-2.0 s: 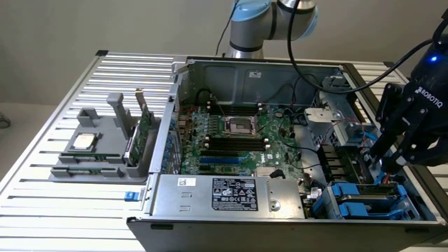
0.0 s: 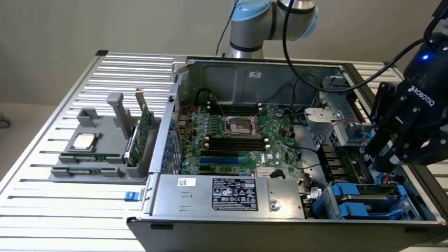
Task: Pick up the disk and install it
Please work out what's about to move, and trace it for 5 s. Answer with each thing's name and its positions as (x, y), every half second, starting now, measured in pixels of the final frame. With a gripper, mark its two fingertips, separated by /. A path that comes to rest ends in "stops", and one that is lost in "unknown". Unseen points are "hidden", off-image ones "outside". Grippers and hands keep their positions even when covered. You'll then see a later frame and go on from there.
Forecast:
gripper: (383, 169)/(372, 153) (382, 169)/(371, 153) (381, 169)/(370, 153) (379, 166)/(372, 155) (376, 162)/(375, 160) (376, 161)/(376, 161) (377, 161)/(377, 160) (379, 161)/(378, 161) stops

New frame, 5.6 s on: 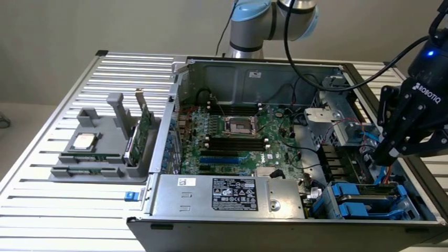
gripper: (383, 163)/(380, 159) (382, 161)/(379, 157) (382, 159)/(379, 155) (383, 159)/(380, 155) (385, 161)/(378, 153) (382, 161)/(375, 153) (373, 162)/(367, 154) (372, 162)/(366, 154) (378, 162)/(372, 154) (383, 162)/(376, 154) (382, 161)/(376, 153)

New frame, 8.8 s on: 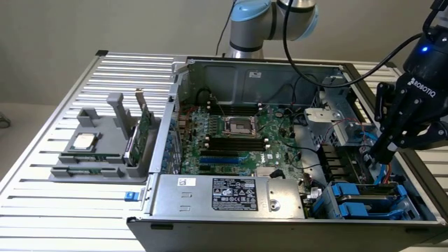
black drive cable connector: (371, 159) (370, 160) (369, 161) (368, 163) (366, 167) (365, 171) (364, 174) (363, 175) stops
gripper: (381, 157)/(379, 154) (381, 157)/(378, 154) (379, 158)/(377, 155) (375, 161)/(373, 158) (374, 167)/(372, 164) (373, 172)/(371, 169) (372, 175)/(369, 172) (370, 177)/(368, 174) stops

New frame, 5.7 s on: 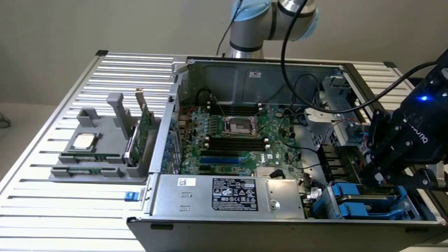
gripper: (368, 181)/(366, 178) (369, 182)/(367, 178) (370, 183)/(368, 180) (370, 185)/(368, 181) (370, 185)/(368, 182) (369, 184)/(367, 181) (368, 185)/(367, 181) (369, 191)/(366, 185) (370, 194)/(365, 181) (371, 193)/(366, 180) (374, 191)/(368, 178)

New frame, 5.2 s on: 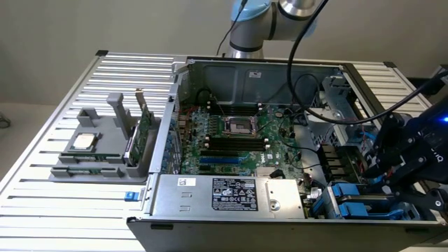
gripper: (374, 190)/(369, 177) (377, 188)/(371, 174) (379, 186)/(373, 173) (382, 184)/(377, 170) (385, 182)/(379, 169) (384, 179)/(381, 171) (382, 175)/(382, 174) (383, 176)/(383, 176) (383, 178)/(383, 178) stops

